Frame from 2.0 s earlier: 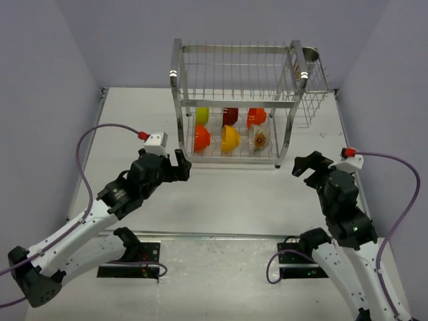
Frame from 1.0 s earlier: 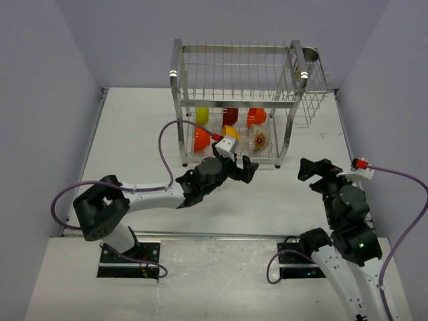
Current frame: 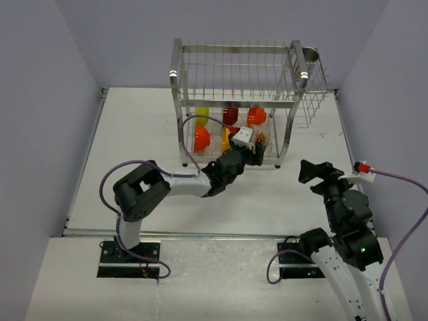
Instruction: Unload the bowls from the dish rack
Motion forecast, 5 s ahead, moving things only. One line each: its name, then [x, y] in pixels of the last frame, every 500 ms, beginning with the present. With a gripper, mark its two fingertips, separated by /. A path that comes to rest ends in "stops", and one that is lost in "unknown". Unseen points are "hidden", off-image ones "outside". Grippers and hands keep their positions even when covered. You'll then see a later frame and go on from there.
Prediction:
white floral bowl: [259, 138] [259, 138] [259, 138] [259, 138] [259, 138] [258, 139] [256, 141] [257, 141] [260, 140] [262, 144] [261, 159]
robot's left gripper: [248, 139]/[264, 145] [246, 136]/[259, 141] [252, 136]/[264, 142] [258, 135]/[267, 140] [264, 142]/[266, 143] [262, 144]/[264, 145] [261, 143]/[262, 143] [264, 142]/[265, 143] [265, 141]/[266, 141] [268, 146]/[269, 146] [267, 166]/[268, 167]

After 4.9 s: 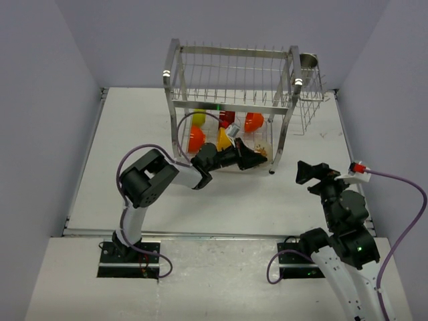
white floral bowl: [262, 154] [258, 172] hidden hidden [126, 139] [119, 132] [113, 126] [111, 125] [112, 127] stops
robot's left gripper: [267, 158]/[267, 159] [268, 184]/[268, 184] [212, 189]/[213, 190] [151, 173]/[152, 173] [133, 137]/[134, 137] [127, 112]/[128, 111] [123, 120]/[124, 120] [117, 124]/[118, 123] [124, 128]/[125, 127] [123, 127]/[130, 125] [118, 121]/[128, 118]
robot's right gripper: [301, 161]/[322, 168] [301, 161]/[322, 168] [301, 161]/[322, 168] [298, 163]/[319, 168] [294, 165]/[315, 168] stops

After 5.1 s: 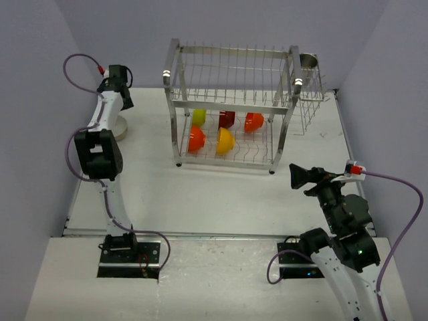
robot's left gripper: [114, 112]/[124, 108] [124, 111]/[127, 110] [186, 162]/[186, 162] [201, 158]/[215, 161] [208, 159]/[222, 163] [212, 155]/[224, 160] [219, 154]/[230, 159] [211, 146]/[223, 150] [216, 141]/[226, 145] [229, 140]/[231, 141] [231, 140]/[232, 141]
robot's right gripper: [292, 164]/[313, 167] [298, 164]/[310, 166] [308, 164]/[308, 164] [307, 166]/[310, 166] [302, 164]/[317, 169] stops

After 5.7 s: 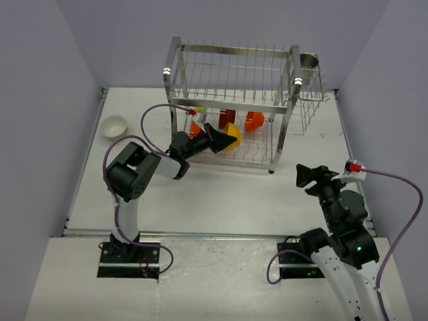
yellow bowl: [231, 136] [233, 144] [206, 151] [143, 157] [107, 148] [106, 121] [106, 113] [109, 119] [112, 125] stops
robot's left gripper: [236, 138]/[236, 138] [243, 141]/[243, 142] [221, 151]/[221, 151] [161, 155]/[162, 155] [120, 143]/[121, 142] [119, 95]/[120, 95] [114, 106]/[115, 105] [119, 120]/[120, 120] [122, 120]/[123, 120] [126, 119]/[127, 119] [122, 121]/[127, 119]

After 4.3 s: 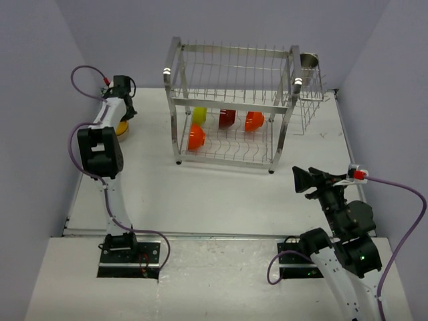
robot's left gripper: [126, 120]/[126, 120] [123, 122]/[128, 120] [115, 108]/[121, 106] [114, 108]/[123, 104] [144, 138]/[151, 138] [179, 152]/[184, 154] [188, 149]/[194, 150] [225, 160]/[229, 162] [244, 163]/[248, 164] [260, 134]/[265, 135] [260, 131]/[264, 132]
robot's right gripper: [295, 166]/[310, 167] [295, 166]/[310, 167] [295, 166]/[309, 167] [294, 166]/[309, 167] [295, 166]/[310, 167] [293, 165]/[308, 167] [284, 163]/[297, 164] [293, 158]/[308, 160] [297, 160]/[312, 163] stops

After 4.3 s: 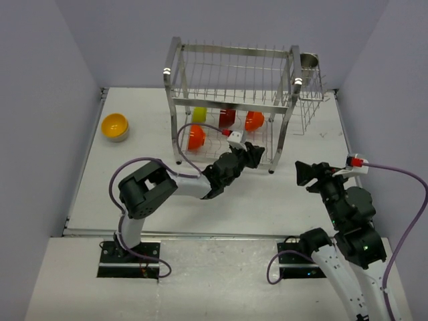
orange bowl: [254, 120] [254, 120] [254, 120] [254, 120] [254, 121] [254, 121] [254, 119] [256, 109] [257, 119] [252, 135] [251, 146]
robot's left gripper: [259, 146]/[263, 147] [257, 132]/[260, 133] [258, 124]/[262, 125] [251, 118]/[256, 120] [253, 120]/[258, 122] [261, 120]/[261, 120] [258, 121]/[258, 121] [258, 107]/[258, 107] [256, 125]/[256, 125] [257, 138]/[257, 138] [259, 146]/[259, 146]

